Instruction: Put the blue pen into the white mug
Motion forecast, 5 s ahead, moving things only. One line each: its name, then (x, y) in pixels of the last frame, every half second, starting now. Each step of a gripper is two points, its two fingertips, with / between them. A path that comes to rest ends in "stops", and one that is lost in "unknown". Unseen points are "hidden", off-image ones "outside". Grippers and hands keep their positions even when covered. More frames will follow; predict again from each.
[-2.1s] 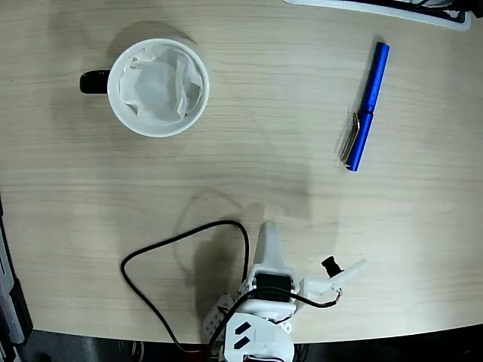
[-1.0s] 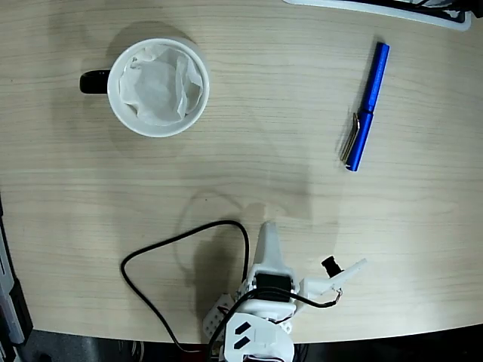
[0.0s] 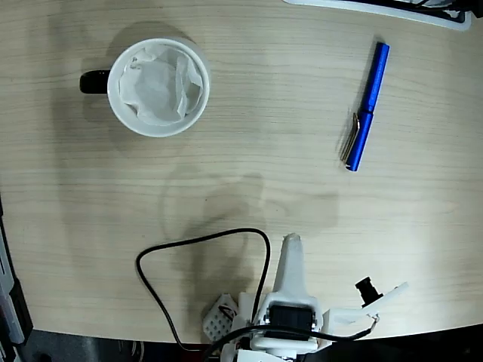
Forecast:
white robot gripper: (293, 237)/(290, 240) (321, 218)/(320, 224) (348, 193)/(350, 200) (365, 172)/(370, 178) (371, 155)/(382, 165) (364, 146)/(386, 165) (347, 144)/(379, 162) (337, 142)/(370, 155) (340, 138)/(368, 149) (345, 141)/(367, 150) (350, 143)/(366, 150)

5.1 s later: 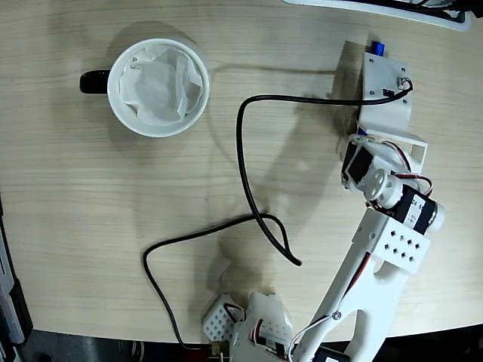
blue pen: (366, 106) (352, 123) (338, 139) (305, 150) (248, 155) (191, 160) (137, 162) (103, 155) (102, 134) (128, 96) (163, 54)
white robot gripper: (352, 144)/(365, 150) (326, 155)/(338, 163) (300, 166)/(311, 176) (260, 171)/(268, 183) (201, 167)/(205, 183) (143, 163)/(141, 183) (94, 161)/(87, 184) (70, 157)/(61, 182) (73, 135)/(63, 160) (89, 133)/(79, 151) (98, 179)/(94, 186)

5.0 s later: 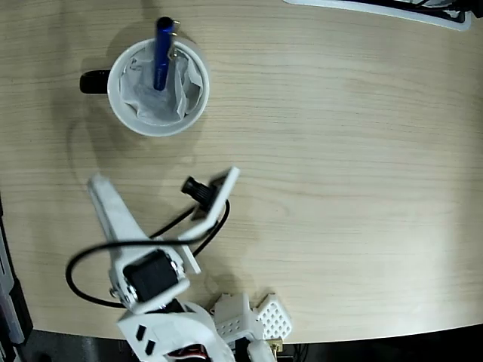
white robot gripper: (98, 179)/(94, 186) (222, 177)/(220, 182) (243, 196)/(240, 201) (264, 215)/(261, 219) (272, 222)/(269, 225) stops

